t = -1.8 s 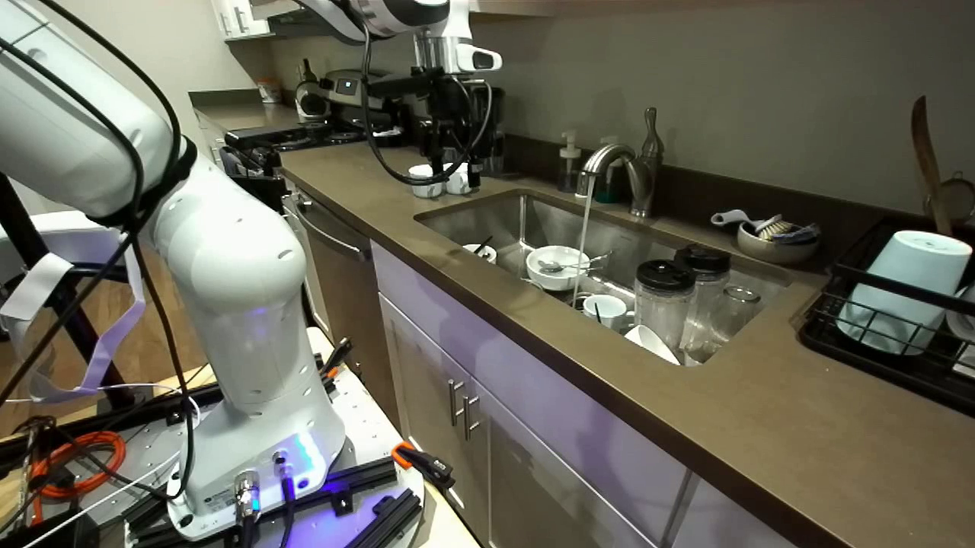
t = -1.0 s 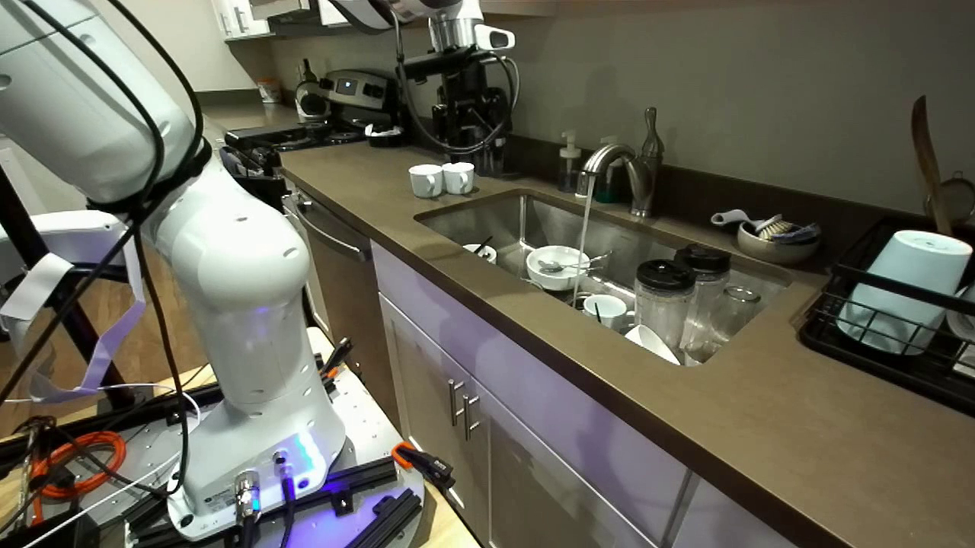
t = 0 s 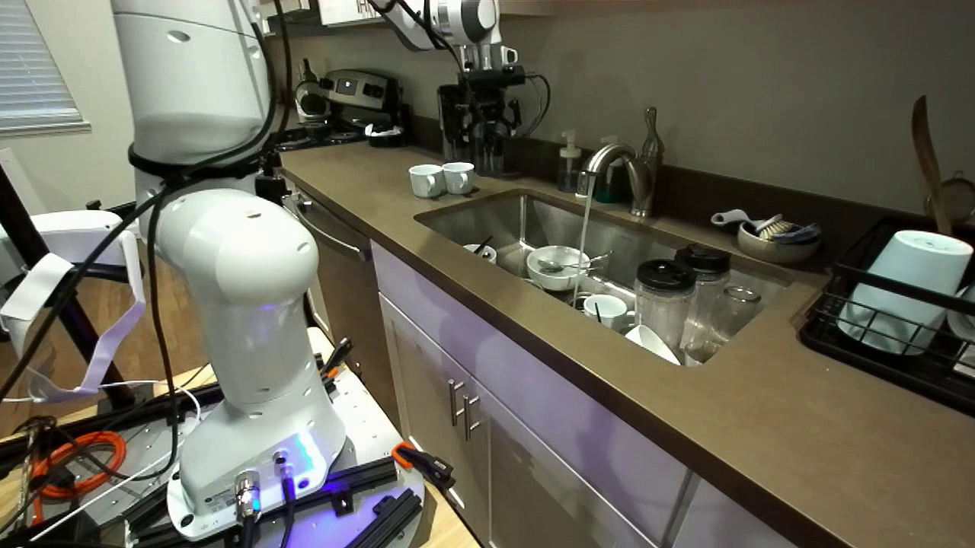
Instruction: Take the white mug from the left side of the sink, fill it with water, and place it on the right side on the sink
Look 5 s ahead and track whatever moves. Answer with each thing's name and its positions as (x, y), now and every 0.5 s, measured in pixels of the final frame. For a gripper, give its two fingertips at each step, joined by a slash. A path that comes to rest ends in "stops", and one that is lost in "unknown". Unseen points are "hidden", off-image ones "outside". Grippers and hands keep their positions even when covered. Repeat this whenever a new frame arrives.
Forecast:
gripper: (509, 146)/(474, 150) (493, 163)/(462, 166) (482, 171)/(451, 172) (479, 179)/(451, 180) (477, 186)/(454, 186) (471, 192)/(462, 192) (470, 192)/(466, 193) (469, 191)/(464, 191) (471, 186)/(466, 186) (475, 178)/(470, 179) (478, 172)/(473, 172)

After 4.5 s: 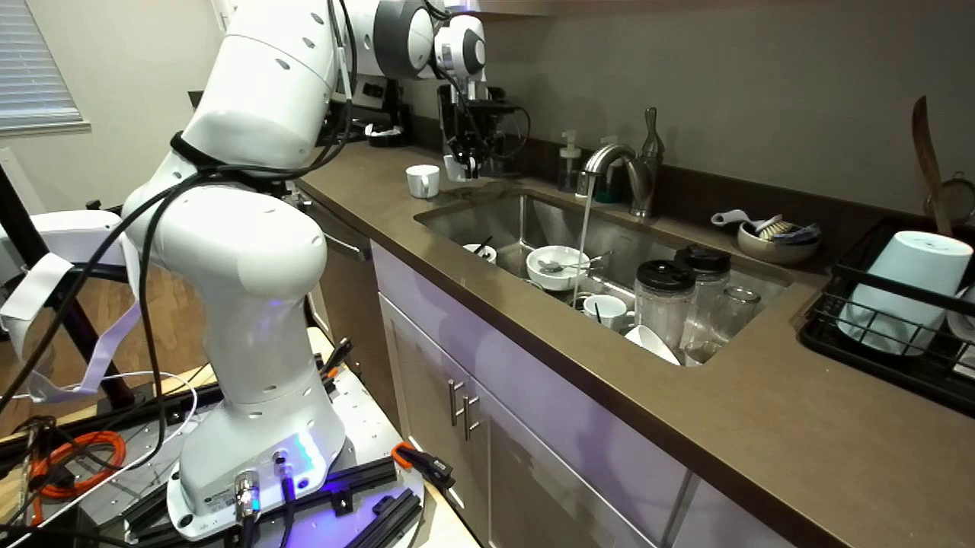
white mug: (459, 167) (462, 164) (463, 168) (465, 173) (468, 177) (475, 182) (485, 185) (491, 189) (496, 194) (502, 198) (514, 206)
gripper: (475, 178)/(471, 178) (478, 172)/(472, 172) (472, 177)/(467, 177) (473, 186)/(467, 186) (471, 192)/(465, 192) (474, 196)/(467, 196) (480, 200)/(473, 199) (479, 205)/(474, 204) (478, 207)/(473, 206) (484, 213)/(479, 212) (503, 218)/(499, 216)

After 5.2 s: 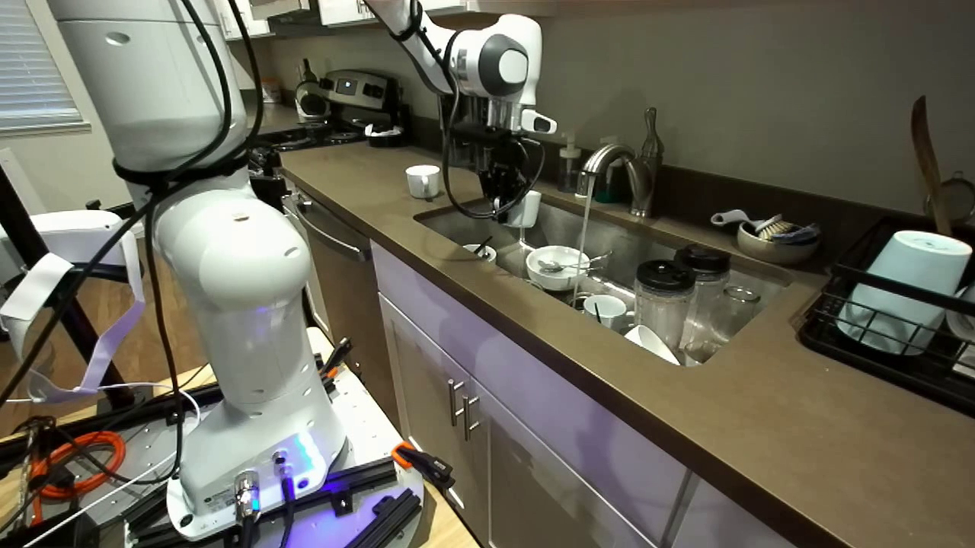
white mug: (519, 209) (533, 211) (547, 213) (559, 214) (570, 213) (577, 216) (584, 219) (590, 221) stops
gripper: (502, 223)/(498, 221) (509, 233)/(505, 231) (525, 235)/(520, 233) (540, 230)/(536, 228) (550, 230)/(546, 228) (552, 239)/(548, 237) (564, 240)/(560, 238) (570, 239)/(565, 237) stops

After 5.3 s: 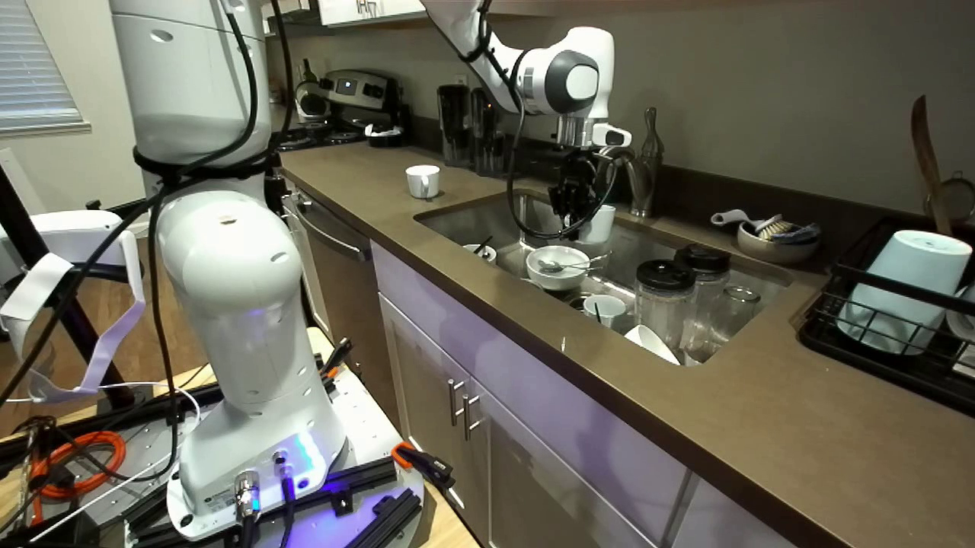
white mug: (593, 222) (593, 222) (591, 226) (590, 229) (573, 246) (553, 260) (558, 257) (578, 253) (601, 255) (621, 260) (639, 267)
gripper: (573, 240)/(568, 238) (573, 241)/(568, 239) (573, 241)/(568, 239) (572, 244)/(567, 242) (552, 264)/(548, 262) (526, 275)/(522, 273) (527, 276)/(524, 273) (550, 271)/(547, 268) (569, 274)/(566, 271) (586, 281)/(584, 278) (599, 288)/(597, 284)

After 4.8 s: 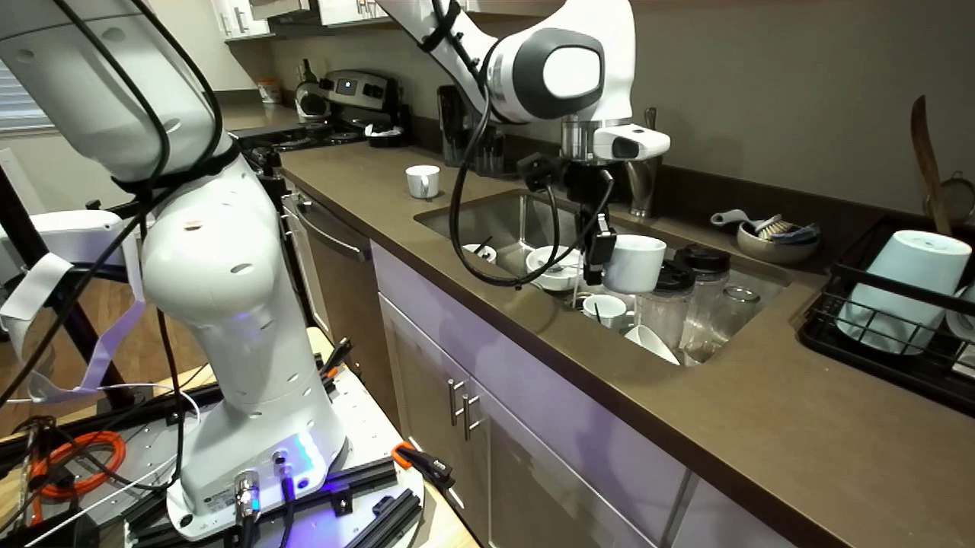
white mug: (632, 263) (651, 274) (671, 285) (685, 289) (700, 304) (714, 315) (722, 317) (721, 319) (728, 345) (757, 359) (792, 364)
gripper: (594, 284)/(592, 281) (608, 296)/(606, 292) (625, 310)/(623, 304) (634, 310)/(632, 304) (633, 320)/(631, 315) (661, 338)/(659, 331) (664, 339)/(661, 332) (663, 340)/(661, 332) (662, 366)/(660, 358) (692, 380)/(689, 371) (727, 378)/(722, 369)

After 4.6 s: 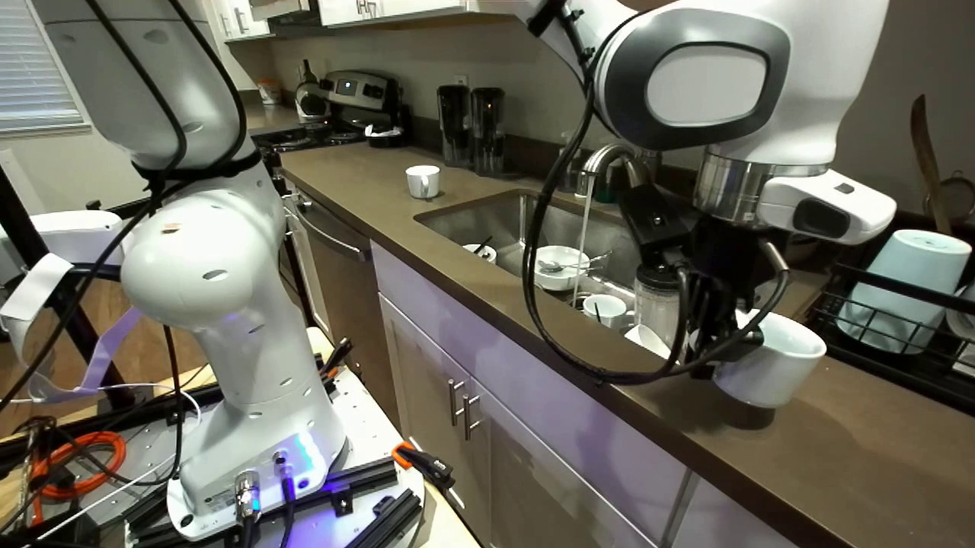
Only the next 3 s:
white mug: (765, 359) (799, 365) (806, 370) (811, 375) (815, 381) stops
gripper: (699, 378)/(695, 369) (733, 380)/(727, 372) (745, 387)/(739, 378) (747, 389)/(741, 380) (749, 393)/(744, 384) (752, 395)/(745, 383) (768, 393)/(745, 358)

